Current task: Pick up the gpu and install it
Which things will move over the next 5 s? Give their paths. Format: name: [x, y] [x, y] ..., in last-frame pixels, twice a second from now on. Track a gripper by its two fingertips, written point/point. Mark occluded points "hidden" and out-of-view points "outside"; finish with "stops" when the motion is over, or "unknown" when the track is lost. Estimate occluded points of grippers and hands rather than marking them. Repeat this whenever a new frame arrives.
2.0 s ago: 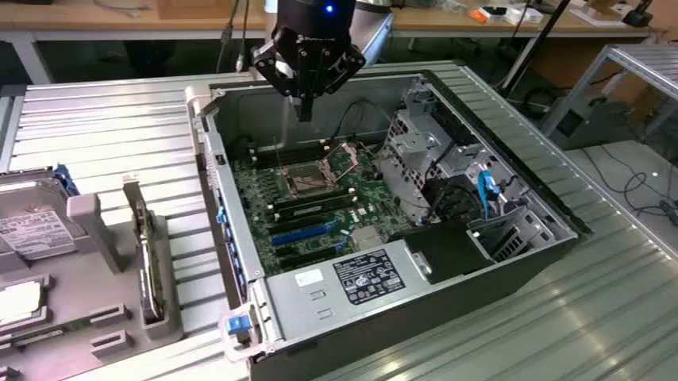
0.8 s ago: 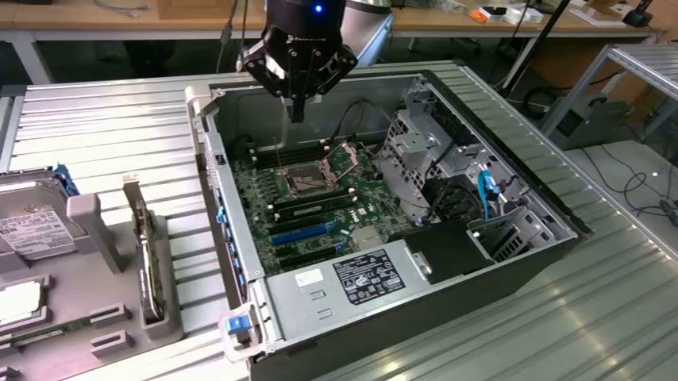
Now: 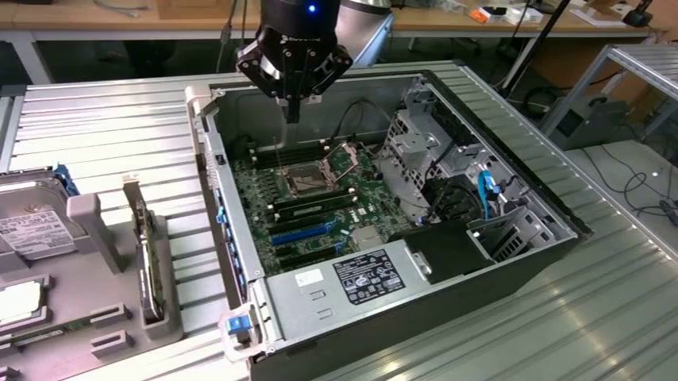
gripper: [291, 117]/[291, 117] [289, 118]/[289, 118] [286, 118]/[286, 118] [286, 118]/[286, 118] [285, 118]/[285, 118] [283, 118]/[283, 118] [280, 119]/[280, 119] [275, 119]/[275, 119] [271, 120]/[271, 120] [268, 120]/[268, 120] [264, 121]/[263, 121]

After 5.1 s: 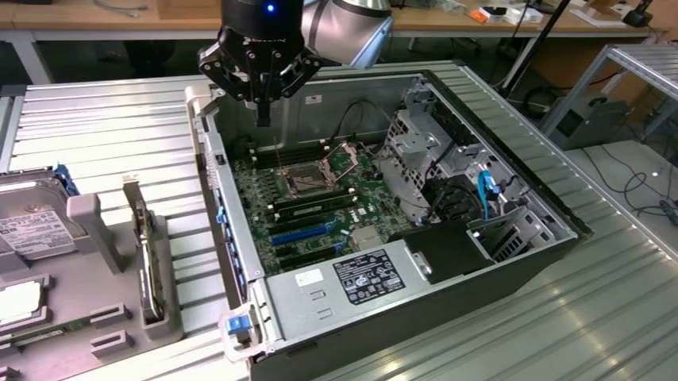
gripper: [263, 121]/[263, 121] [261, 121]/[260, 121] [258, 121]/[257, 121] [255, 122]/[255, 122] [254, 122]/[253, 122] [249, 122]/[249, 122] [245, 123]/[245, 123] [240, 123]/[240, 123] [233, 124]/[233, 124] [229, 125]/[229, 125] [224, 125]/[224, 125]

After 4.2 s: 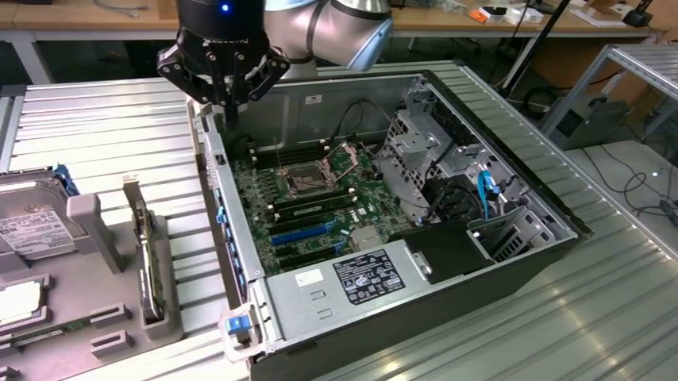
gripper: [232, 124]/[231, 124] [227, 125]/[227, 125] [221, 126]/[221, 126] [216, 126]/[215, 126] [211, 127]/[211, 127] [206, 128]/[206, 128] [201, 128]/[201, 128] [196, 129]/[196, 129] [190, 129]/[190, 129] [184, 130]/[184, 130] [178, 131]/[178, 131]

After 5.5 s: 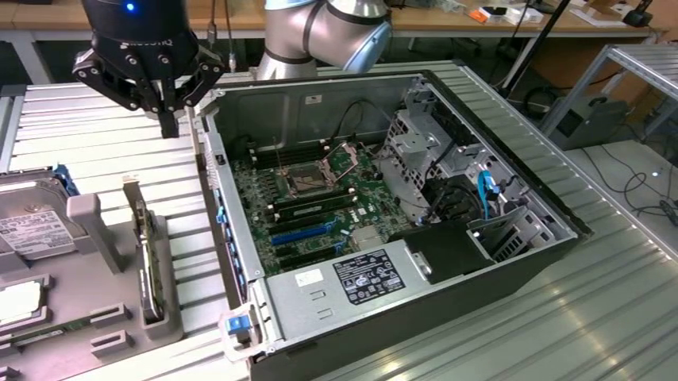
gripper: [171, 132]/[171, 132] [163, 133]/[163, 133] [159, 133]/[159, 133] [159, 136]/[159, 136] [160, 143]/[160, 143] [161, 148]/[161, 148] [162, 153]/[162, 153] [162, 156]/[162, 156] [163, 159]/[163, 159] [164, 163]/[163, 163] [164, 167]/[164, 167]

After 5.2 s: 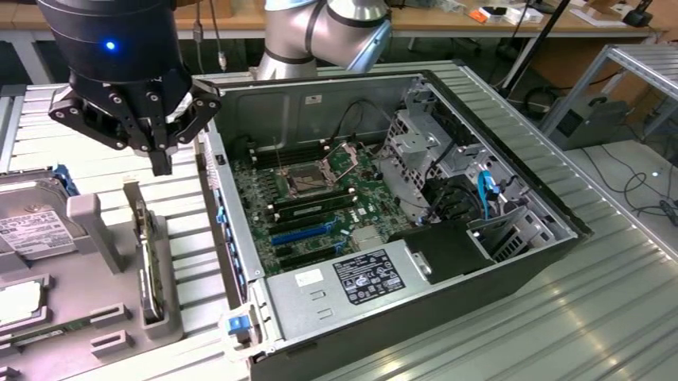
gripper: [164, 169]/[164, 169] [165, 175]/[165, 175] [166, 181]/[166, 181] [167, 185]/[167, 185] [168, 189]/[167, 189] [168, 192]/[168, 192] [169, 196]/[168, 196] [169, 201]/[169, 201] [170, 205]/[170, 205] [171, 211]/[171, 211] [172, 215]/[172, 215]

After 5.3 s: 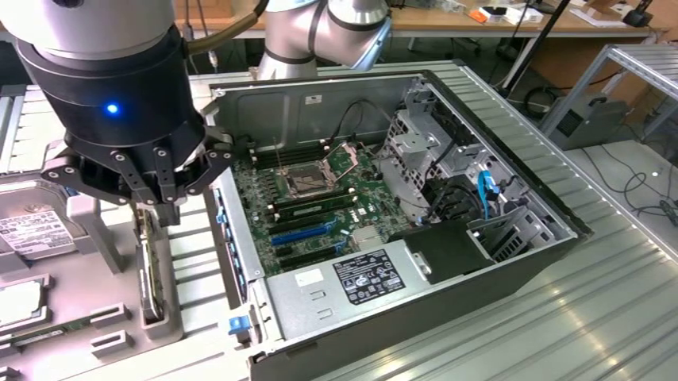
gripper: [172, 217]/[172, 217] [173, 222]/[173, 222] [173, 222]/[173, 222] [173, 222]/[173, 222] [184, 221]/[161, 224] [192, 220]/[153, 226] [191, 223]/[153, 230] [192, 226]/[154, 232] [191, 228]/[153, 234] [187, 230]/[150, 236] [186, 231]/[149, 238]

